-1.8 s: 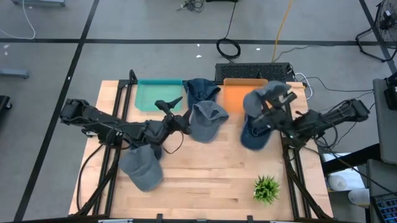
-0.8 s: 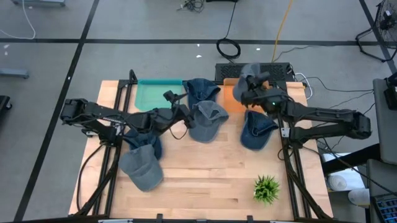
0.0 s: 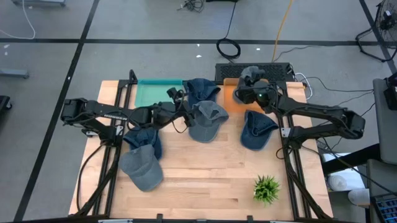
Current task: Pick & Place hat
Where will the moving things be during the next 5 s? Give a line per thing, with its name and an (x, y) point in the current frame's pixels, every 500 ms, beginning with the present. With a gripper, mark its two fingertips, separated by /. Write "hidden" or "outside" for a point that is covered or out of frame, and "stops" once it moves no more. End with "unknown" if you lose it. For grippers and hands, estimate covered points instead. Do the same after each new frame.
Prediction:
gray baseball cap: (249, 85) (252, 87) (255, 88) (260, 90) (261, 90) (261, 90) (258, 91) (254, 94) stops
robot's left gripper: (193, 92)/(199, 105) (192, 92)/(199, 105) (192, 90)/(199, 103) (192, 91)/(199, 104) (192, 91)/(199, 104) (192, 91)/(198, 104) (191, 92)/(198, 104) (191, 92)/(198, 104) (191, 92)/(198, 105) (192, 92)/(198, 105) (187, 95)/(193, 110)
robot's right gripper: (244, 77)/(244, 77) (252, 80)/(252, 80) (255, 83)/(256, 80) (267, 79)/(270, 73) (262, 79)/(266, 74) (264, 81)/(264, 81) (258, 92)/(259, 92) (253, 94)/(253, 94) (251, 95)/(251, 95) (246, 90)/(249, 86) (228, 104)/(234, 94)

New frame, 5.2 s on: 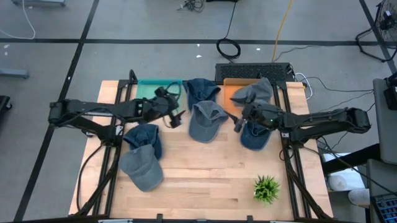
robot's left gripper: (178, 94)/(186, 110) (164, 104)/(169, 120) (153, 105)/(159, 122) (155, 108)/(160, 124) (158, 112)/(161, 129) (158, 112)/(161, 128) (160, 112)/(167, 125) (164, 112)/(173, 122) (170, 118)/(180, 126) (179, 123)/(188, 131) (187, 125)/(196, 133)
robot's right gripper: (224, 111)/(229, 99) (223, 118)/(227, 107) (220, 135)/(221, 122) (219, 135)/(220, 122) (219, 134)/(220, 121) (219, 134)/(220, 121) (219, 134)/(220, 121) (219, 129)/(222, 118) stops

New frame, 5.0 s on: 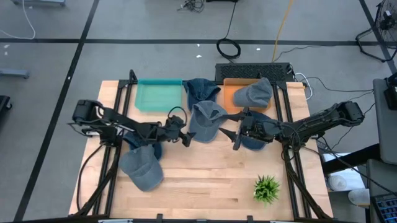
gray baseball cap: (207, 121) (207, 121) (207, 121) (209, 124) (211, 128) (207, 126) (203, 120) (200, 113) (197, 109) (197, 113) (195, 115)
robot's left gripper: (187, 125)/(196, 133) (189, 127)/(198, 135) (190, 128)/(197, 135) (192, 130)/(194, 132) (194, 134)/(194, 134) (189, 129)/(190, 129) (181, 122)/(181, 123) (176, 115)/(176, 115) (171, 111)/(172, 111) (172, 113)/(172, 114) (167, 112)/(168, 113)
robot's right gripper: (219, 128)/(222, 117) (219, 128)/(222, 117) (219, 128)/(222, 117) (219, 128)/(222, 117) (219, 128)/(222, 116) (219, 128)/(222, 116) (219, 128)/(222, 116) (219, 127)/(223, 116) (219, 123)/(225, 108) (217, 122)/(223, 107) (215, 121)/(220, 107)

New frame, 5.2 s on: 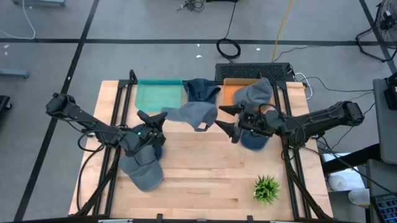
gray baseball cap: (193, 115) (194, 117) (193, 115) (191, 110) (191, 108) (192, 107) (192, 106) (192, 108) (194, 111) (195, 114) (195, 115)
robot's left gripper: (167, 113)/(168, 113) (170, 113)/(170, 113) (172, 110)/(172, 110) (171, 108)/(171, 109) (169, 102)/(169, 103) (170, 104)/(170, 104) (170, 104)/(170, 104) (171, 101)/(171, 101) (171, 103)/(172, 103) (174, 111)/(174, 111) (174, 111)/(174, 111)
robot's right gripper: (215, 121)/(219, 108) (216, 117)/(217, 109) (207, 119)/(209, 115) (206, 113)/(208, 111) (207, 117)/(208, 106) (207, 119)/(209, 102) (207, 117)/(209, 104) (207, 116)/(210, 114) (210, 109)/(210, 113) stops

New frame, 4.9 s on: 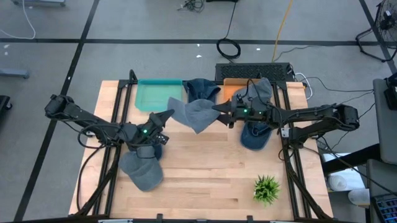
gray baseball cap: (195, 115) (195, 116) (195, 115) (200, 115) (224, 110) (235, 102) (241, 94) (247, 85) stops
robot's left gripper: (174, 111)/(174, 111) (175, 112)/(175, 112) (173, 109)/(173, 110) (170, 105)/(175, 113) (167, 103)/(176, 116) stops
robot's right gripper: (212, 107)/(212, 115) (212, 111)/(212, 112) (212, 108)/(212, 108) (215, 107)/(215, 107) (228, 98)/(228, 98) (237, 85)/(237, 85) (237, 79)/(237, 79) (240, 77)/(240, 77) (242, 81)/(242, 81) (237, 83)/(237, 83) (235, 80)/(235, 80)

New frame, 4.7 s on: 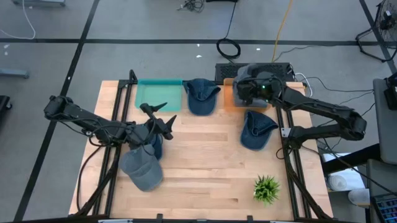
gray baseball cap: (249, 85) (247, 85) (245, 87) (244, 90) (243, 90) (242, 89) (241, 90) (241, 90) stops
robot's right gripper: (236, 80)/(236, 80) (236, 79)/(236, 79) (235, 83)/(235, 83) (243, 84)/(243, 84) (247, 85)/(247, 79) (247, 83)/(251, 75) (250, 78)/(255, 71) (247, 97)/(252, 90) (247, 97)/(252, 90) (243, 86)/(248, 79) (242, 85)/(246, 79)

